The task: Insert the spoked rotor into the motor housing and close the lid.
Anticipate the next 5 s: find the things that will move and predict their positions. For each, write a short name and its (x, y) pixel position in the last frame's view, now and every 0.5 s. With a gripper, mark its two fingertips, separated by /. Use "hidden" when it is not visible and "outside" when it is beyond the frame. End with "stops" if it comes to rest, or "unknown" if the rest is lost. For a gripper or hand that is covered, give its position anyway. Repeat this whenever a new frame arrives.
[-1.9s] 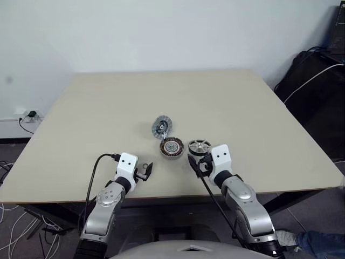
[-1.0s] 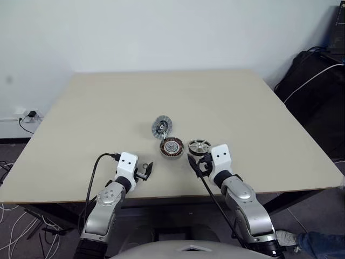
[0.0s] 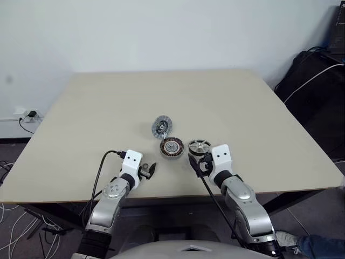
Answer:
small metal bearing: (145, 166) (145, 166) (144, 166) (157, 157) (172, 147) (175, 142) (173, 145) (171, 147) (171, 147) hidden hidden
left gripper: (136, 159)/(156, 162) (137, 162)/(157, 166) (140, 163)/(148, 165) (155, 155)/(159, 156) (170, 145)/(175, 147) (172, 141)/(177, 142) (170, 143)/(177, 144) (148, 144)/(161, 147) (141, 156)/(156, 160) stops
right gripper: (188, 154)/(211, 150) (189, 154)/(211, 150) (189, 154)/(211, 150) (189, 153)/(211, 150) (189, 153)/(211, 149) (189, 152)/(211, 149) (189, 151)/(210, 148) (187, 148)/(195, 145) (174, 145)/(177, 144) (170, 146)/(173, 144) (168, 146)/(172, 144)

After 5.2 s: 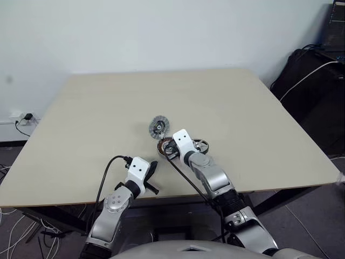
spoked rotor: (197, 147) (197, 147) (196, 147) (196, 147) (196, 147) (196, 147) (196, 147) (196, 147) (195, 147) (195, 143) (196, 134)
right gripper: (168, 146)/(171, 145) (167, 146)/(170, 144) (166, 146)/(169, 145) (168, 148)/(171, 146) (188, 142)/(192, 141) (208, 137)/(213, 135) (209, 140)/(211, 137) (206, 143)/(205, 137) (203, 148)/(202, 141) (204, 147)/(204, 144) (205, 139)/(205, 135)

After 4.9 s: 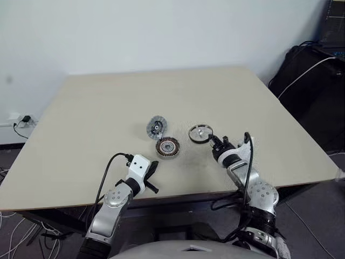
spoked rotor: (201, 134) (179, 134) (172, 140) (168, 144) (167, 146) (167, 147) (167, 147) (167, 147) (167, 147) (169, 147) (170, 148)
right gripper: (209, 139)/(210, 135) (188, 138)/(188, 134) (180, 141)/(179, 137) (174, 142)/(173, 138) (175, 143)/(174, 139) (177, 145)/(177, 141) (163, 146)/(167, 143) (162, 148)/(168, 142) (166, 156)/(169, 141) (168, 159)/(170, 139) (169, 159)/(172, 139)

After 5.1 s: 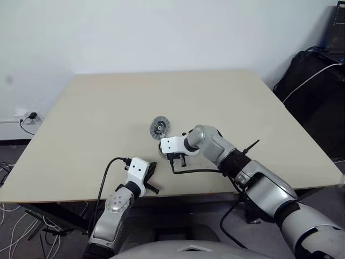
spoked rotor: (170, 148) (176, 147) (186, 161) (178, 157) (178, 157) (179, 157) (180, 155) (182, 154) (182, 153) (183, 153) (188, 153)
motor housing with copper coils: (170, 149) (176, 148) (185, 162) (178, 159) (178, 159) (179, 159) (180, 157) (182, 155) (182, 155) (183, 155) (188, 155)
round gray motor lid: (160, 128) (175, 124) (193, 138) (190, 137) (191, 136) (189, 135) (186, 133) (183, 131) (182, 131) (187, 132) (205, 138)
right gripper: (169, 159)/(172, 139) (171, 156)/(182, 139) (177, 168)/(194, 154) (169, 161)/(189, 153) (167, 154)/(192, 149) (168, 155)/(192, 148) (174, 162)/(189, 148) (180, 169)/(187, 149) (180, 167)/(185, 146) (180, 163)/(186, 144) (182, 162)/(195, 146)

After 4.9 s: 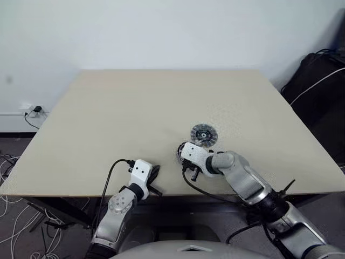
spoked rotor: (189, 152) (187, 159) (184, 158) (182, 157) (181, 156) (182, 156) (182, 156) (181, 156) (181, 156) hidden hidden
motor housing with copper coils: (188, 154) (187, 160) (184, 159) (182, 158) stops
round gray motor lid: (204, 135) (211, 149) hidden hidden hidden (202, 149) (195, 148) (187, 150) (181, 153) stops
right gripper: (183, 161)/(195, 144) (178, 166)/(195, 152) (173, 154)/(195, 143) (168, 140)/(195, 132) (179, 129)/(211, 121) (217, 142)/(245, 134) (200, 150)/(211, 144) (189, 150)/(196, 145) (181, 150)/(187, 145) (175, 154)/(188, 141) (172, 159)/(187, 145)

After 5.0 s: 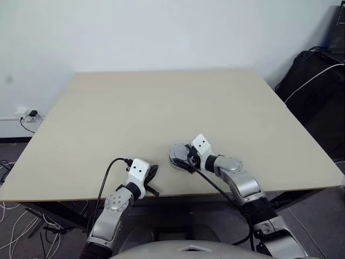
left gripper: (142, 161)/(158, 165) (141, 161)/(157, 165) (141, 161)/(157, 165) (142, 161)/(158, 165) (142, 161)/(158, 165) (141, 162)/(157, 166) (142, 160)/(158, 163) (158, 144)/(168, 148) (175, 145)/(179, 148) (175, 149)/(179, 152) (175, 151)/(180, 154)
right gripper: (172, 159)/(187, 145) (175, 159)/(187, 146) (176, 159)/(187, 147) (175, 159)/(187, 147) (176, 159)/(188, 147) (176, 160)/(188, 147) (177, 160)/(189, 147) (176, 160)/(188, 148) (176, 160)/(188, 148) (178, 163)/(191, 150) (181, 166)/(195, 152)

